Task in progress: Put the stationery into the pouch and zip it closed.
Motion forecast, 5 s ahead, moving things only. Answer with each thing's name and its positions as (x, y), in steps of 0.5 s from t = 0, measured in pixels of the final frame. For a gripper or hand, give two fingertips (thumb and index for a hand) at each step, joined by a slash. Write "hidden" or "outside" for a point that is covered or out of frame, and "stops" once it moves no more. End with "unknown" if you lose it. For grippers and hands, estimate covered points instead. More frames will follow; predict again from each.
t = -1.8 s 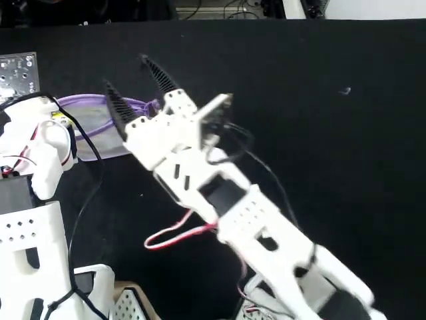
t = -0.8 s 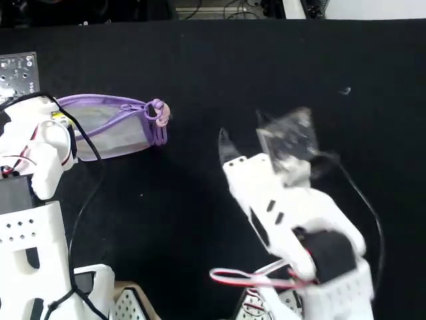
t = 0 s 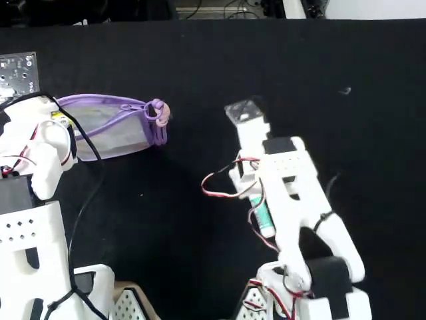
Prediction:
green and white glue stick: (260, 211) (260, 211) (257, 211) (237, 139) (179, 71) (136, 34) (125, 46) (113, 58) (107, 68) (102, 74) (99, 90)
right gripper: (242, 194)/(268, 187) (248, 202)/(264, 197) (245, 198)/(260, 193) (221, 124)/(238, 118) (158, 59)/(181, 49) (117, 16)/(142, 3) (107, 26)/(131, 14) (98, 37)/(120, 24) (94, 49)/(114, 36) (91, 57)/(113, 43) (89, 68)/(115, 50)

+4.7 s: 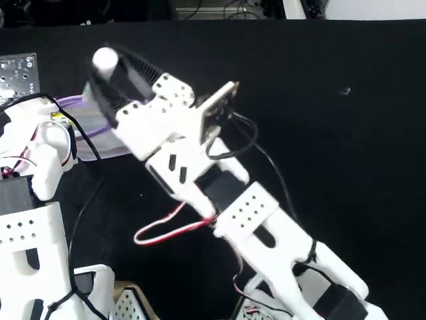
green and white glue stick: (98, 75) (100, 100) (99, 118) (95, 123) stops
right gripper: (89, 60)/(111, 45) (89, 72)/(118, 52) (103, 74)/(142, 48) (170, 60)/(220, 36) (173, 110)/(213, 85) (153, 130)/(184, 99) (148, 126)/(175, 98) (148, 119)/(171, 95) (150, 119)/(170, 99) (151, 122)/(164, 108) (151, 120)/(161, 108)
human hand: outside outside outside outside (49, 19)/(39, 26) outside outside outside (88, 8)/(86, 16) (69, 1)/(67, 8) (72, 2)/(70, 9)

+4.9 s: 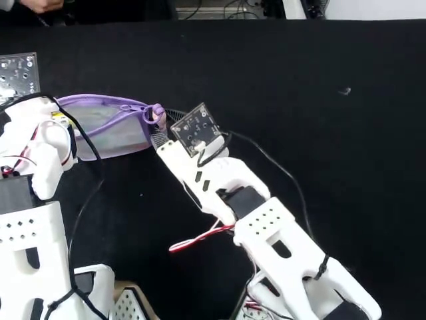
purple mesh zipper pouch: (106, 126) (106, 132) (120, 133) (149, 132) (177, 132) (196, 132) (179, 134) (162, 136) (152, 133) (144, 129) (141, 125)
green and white glue stick: (95, 123) (101, 131) (116, 129) (144, 126) (171, 124) (190, 122) (173, 125) (156, 129) hidden hidden hidden
orange and black marker: hidden hidden (121, 148) (141, 150) (162, 152) (175, 155) (163, 157) (150, 160) hidden hidden hidden
left gripper: (48, 109)/(53, 108) (41, 126)/(87, 118) (23, 143)/(70, 126) (28, 141)/(73, 124) (33, 138)/(77, 122) (46, 139)/(89, 126) (89, 152)/(132, 155) (132, 165)/(176, 184) (136, 159)/(169, 175) (130, 149)/(149, 157) (128, 145)/(139, 149)
right gripper: (152, 122)/(162, 109) (150, 111)/(160, 100) (146, 97)/(160, 85) (186, 99)/(196, 88) (225, 102)/(233, 91) (249, 106)/(255, 97) (213, 119)/(220, 109) (178, 133)/(184, 122) (162, 138)/(168, 127) (151, 142)/(158, 131) (157, 129)/(163, 119)
human hand: (63, 1)/(61, 7) (105, 7)/(103, 19) (95, 9)/(93, 19) outside outside outside outside (90, 22)/(83, 27) outside outside outside

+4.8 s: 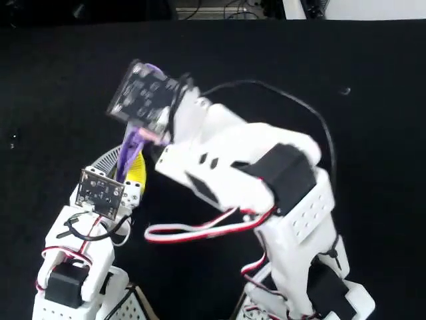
right gripper: (148, 141)/(154, 131) (170, 110)/(176, 101) (170, 114)/(176, 105) (163, 129)/(171, 116) (160, 135)/(173, 117) (157, 141)/(174, 119) (161, 159)/(181, 138) (154, 156)/(168, 140) (155, 152)/(167, 138) (158, 148)/(174, 131) (156, 147)/(170, 134)

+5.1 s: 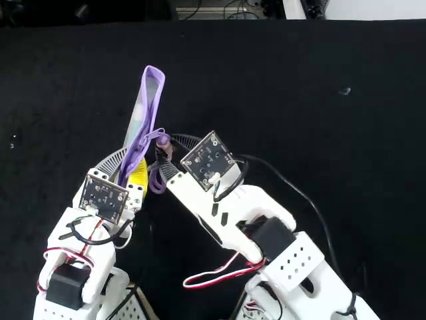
purple mesh zipper pouch: (141, 126) (141, 126) (141, 126) (141, 126) (141, 126) (141, 126) (141, 126) (141, 126) (141, 125) (144, 124) (156, 122)
green and white glue stick: (136, 126) (136, 126) (136, 126) (136, 126) (136, 126) (136, 126) (136, 126) (137, 126) (137, 126) (141, 124) (152, 121)
left gripper: (131, 147)/(140, 152) (131, 147)/(140, 152) (131, 147)/(140, 152) (131, 147)/(140, 152) (131, 147)/(140, 152) (131, 147)/(141, 152) (132, 147)/(141, 152) (132, 147)/(142, 152) (133, 147)/(142, 152) (133, 147)/(145, 153) (135, 149)/(154, 155)
right gripper: (156, 147)/(168, 135) (155, 147)/(167, 135) (156, 145)/(172, 129) (156, 145)/(172, 128) (156, 142)/(171, 128) (156, 143)/(169, 130) (156, 145)/(169, 135) (161, 138)/(175, 127) (167, 107)/(180, 94) (172, 74)/(184, 63) (191, 54)/(201, 44)

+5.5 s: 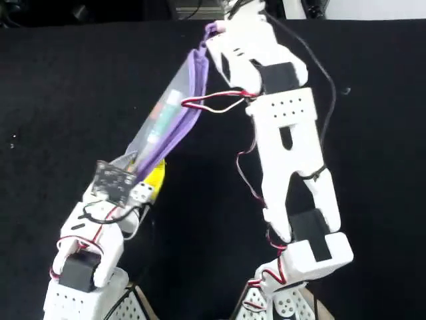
purple mesh zipper pouch: (168, 120) (177, 106) (255, 142) stops
green and white glue stick: (164, 117) hidden (270, 142) (273, 160) stops
orange and black marker: (144, 136) hidden (235, 129) stops
left gripper: (137, 151)/(163, 157) (101, 143)/(132, 142) (74, 140)/(110, 135) (46, 161)/(74, 151) (48, 178)/(53, 178) (59, 191)/(64, 190) (65, 196)/(70, 195) (70, 200)/(75, 199) stops
right gripper: (209, 35)/(219, 25) (225, 40)/(238, 30) (247, 52)/(283, 40) (268, 71)/(307, 58) (311, 139)/(348, 128) (302, 158)/(322, 154) (294, 173)/(307, 171) (286, 188)/(295, 186) (283, 193)/(290, 192) stops

